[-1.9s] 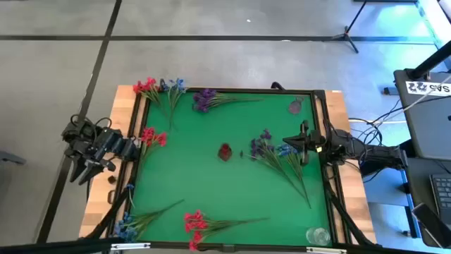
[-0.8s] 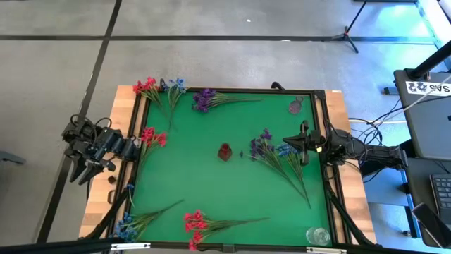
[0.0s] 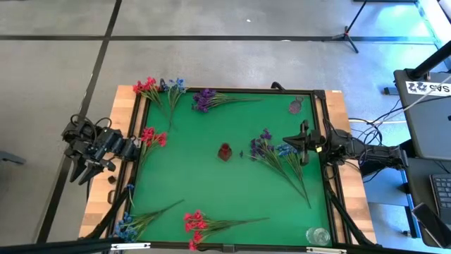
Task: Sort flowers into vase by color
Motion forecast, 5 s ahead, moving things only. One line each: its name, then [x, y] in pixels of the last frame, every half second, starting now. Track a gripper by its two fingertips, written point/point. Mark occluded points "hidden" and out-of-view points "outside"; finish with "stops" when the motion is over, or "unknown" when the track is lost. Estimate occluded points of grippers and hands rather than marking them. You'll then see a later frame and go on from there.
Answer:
purple flower bunch: [268, 154] [268, 154] [268, 154] [268, 154] [268, 154] [267, 153] [263, 148] [247, 110] [228, 110] [217, 117] [215, 123]
robot's right gripper: [283, 140]/[283, 139] [285, 146]/[285, 146] [268, 141]/[269, 141] [267, 153]/[268, 153] [263, 154]/[271, 146] [265, 156]/[270, 150] [262, 149]/[263, 148] [247, 111]/[247, 110] [227, 110]/[227, 109] [216, 116]/[217, 115] [216, 123]/[217, 121]

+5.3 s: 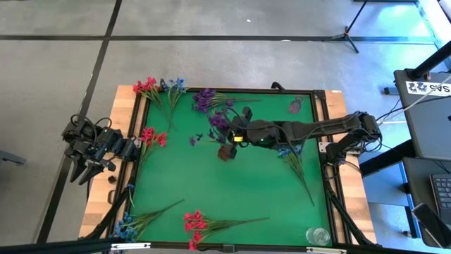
purple flower bunch: [216, 126] [208, 135] stops
purple flower bunch: [215, 99] [215, 99] [215, 99] [215, 99] [215, 99] [215, 99] [220, 103] [228, 109] [236, 115] [237, 120] [237, 122]
purple flower bunch: [214, 101] [214, 101] [214, 101] [214, 101] [214, 101] [214, 101] [219, 105] [228, 111] [236, 117] [237, 122] [237, 125]
robot's right gripper: [217, 129]/[219, 126] [219, 143]/[223, 132] [235, 130]/[240, 116] [258, 103]/[266, 92] [247, 90]/[252, 80] [231, 101]/[233, 92] [234, 104]/[235, 100] [245, 112]/[245, 111] [253, 124]/[255, 122] [250, 121]/[253, 117] [244, 128]/[246, 123]

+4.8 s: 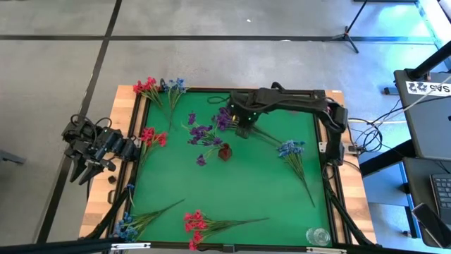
purple flower bunch: [236, 122] [237, 121] [237, 125] [241, 102] [247, 105] [242, 125] [241, 125] [240, 124] [238, 106] [250, 82] [258, 95]
purple flower bunch: [237, 125] [238, 124] [238, 126] [243, 104] [248, 106] [248, 123] stops
robot's right gripper: [243, 126]/[245, 121] [245, 129]/[247, 125] [242, 134]/[243, 133] [247, 109]/[248, 108] [256, 114]/[257, 113] [251, 138]/[255, 133] [248, 136]/[252, 130] [248, 138]/[251, 132] [241, 124]/[243, 123] [257, 89]/[257, 88] [270, 101]/[270, 100]

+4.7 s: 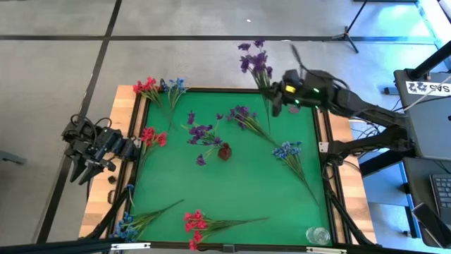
purple flower bunch: [258, 71] [258, 111] [256, 125] [252, 121] [249, 118] [244, 116] [239, 116] [236, 117] [234, 122] stops
robot's right gripper: [260, 91]/[260, 90] [263, 120]/[263, 119] [249, 142]/[249, 141] [255, 134]/[255, 133] [241, 126]/[241, 125] [231, 120]/[231, 120] [230, 118]/[231, 117] [227, 130]/[228, 127] [218, 138]/[221, 128] [219, 141]/[223, 127] [234, 144]/[237, 129]

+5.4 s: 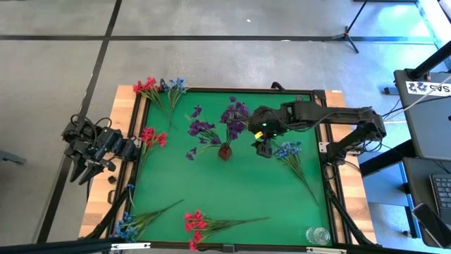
purple flower bunch: [249, 123] [249, 123] [249, 123] [249, 122] [250, 121] [268, 87] [290, 95] [294, 154] [273, 161] [235, 168] [224, 160]
robot's right gripper: [253, 145]/[256, 130] [264, 142]/[268, 128] [264, 133]/[269, 125] [256, 133]/[260, 125] [257, 125]/[257, 125] [269, 94]/[269, 93] [289, 104]/[289, 104] [280, 164]/[280, 164] [261, 167]/[261, 166] [229, 164]/[229, 164] [221, 151]/[221, 151]

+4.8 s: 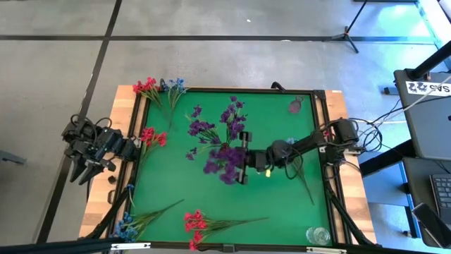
purple flower bunch: [204, 133] [204, 133] [205, 132] [206, 131] [207, 130] [211, 131] [214, 133] [218, 134] [219, 136] stops
purple flower bunch: [233, 122] [233, 122] [221, 121] [219, 120] [218, 123] [222, 124] [227, 126] [231, 128] [235, 124] stops
purple flower bunch: [225, 163] [221, 157] [215, 155] [211, 152] [211, 145] [215, 144] [219, 142] [223, 140] [225, 143] [227, 147] [238, 148]
dark red glass vase: [225, 152] [225, 152] [225, 152] [226, 152] [228, 151] [231, 152] [233, 154] [236, 155] stops
robot's right gripper: [221, 157]/[221, 157] [219, 151]/[219, 151] [215, 151]/[215, 150] [215, 149]/[215, 149] [216, 146]/[216, 146] [217, 145]/[217, 144] [222, 145]/[222, 144] [227, 146]/[227, 145] [228, 150]/[229, 147] [228, 153]/[230, 147] [236, 153]/[237, 147]

